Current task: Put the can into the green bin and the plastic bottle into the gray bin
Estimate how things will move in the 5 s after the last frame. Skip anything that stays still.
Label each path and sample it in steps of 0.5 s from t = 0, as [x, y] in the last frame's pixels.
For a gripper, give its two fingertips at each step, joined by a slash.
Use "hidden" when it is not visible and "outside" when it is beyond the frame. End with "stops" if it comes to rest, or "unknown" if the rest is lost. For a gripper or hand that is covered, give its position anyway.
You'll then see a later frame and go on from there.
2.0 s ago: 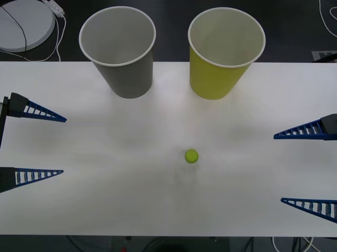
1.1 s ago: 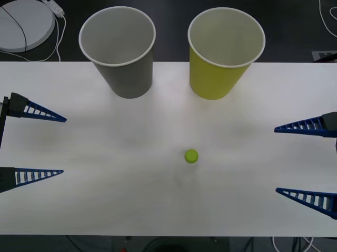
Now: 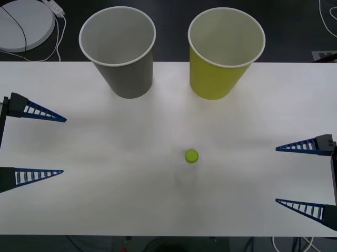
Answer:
robot's right gripper: [278, 199]/[278, 152] [262, 202]/[264, 159] [249, 197]/[253, 156] [233, 197]/[238, 158] [219, 193]/[226, 155] [210, 186]/[217, 148] [202, 182]/[209, 145] [191, 181]/[198, 144] [181, 180]/[190, 143] [175, 180]/[184, 143] [174, 176]/[181, 147]

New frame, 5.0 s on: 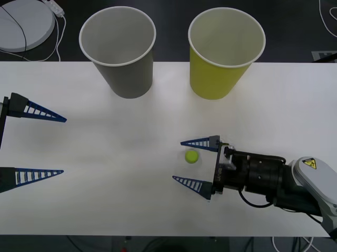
clear plastic bottle with green cap: [189, 164] [188, 163] [191, 161] [202, 153] [219, 135] [234, 115] [245, 98] [255, 81] [252, 64] [239, 47] [211, 30]
robot's right gripper: [174, 176]/[181, 147] [177, 163]/[178, 158] [179, 162]/[180, 157] [189, 152]/[191, 147] [207, 133]/[208, 127] [220, 108]/[222, 103] [234, 92]/[236, 87] [236, 73]/[238, 69] [233, 56]/[235, 52] [216, 37]/[219, 33] [189, 18]/[192, 15]

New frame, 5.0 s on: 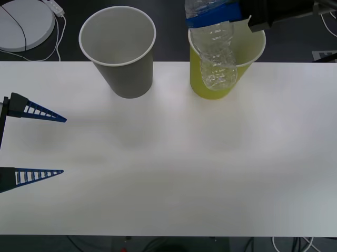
clear plastic bottle with green cap: [211, 30] [185, 20] [165, 15] [148, 11] [137, 10] [129, 9] [122, 9] [120, 9] [118, 9] [116, 12] [118, 30]
robot's right gripper: [189, 18]/[192, 15] [162, 2]/outside outside outside outside outside outside outside outside outside outside

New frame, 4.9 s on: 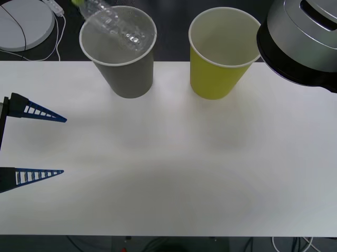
clear plastic bottle with green cap: [112, 23] [135, 50] [125, 46] [131, 51] [134, 54] stops
robot's right gripper: outside outside outside [78, 3]/outside [83, 9]/outside [103, 19]/outside [129, 38]/[142, 12] [163, 64]/[167, 32] [188, 89]/[188, 53] [211, 114]/[209, 72] [233, 136]/[228, 90]

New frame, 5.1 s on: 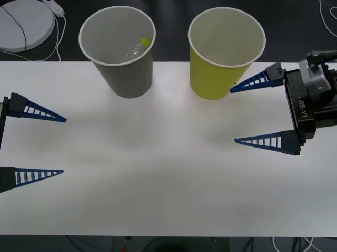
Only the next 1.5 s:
robot's right gripper: [236, 138]/[231, 92] [251, 157]/[247, 110] [255, 170]/[252, 122] [259, 178]/[255, 127]

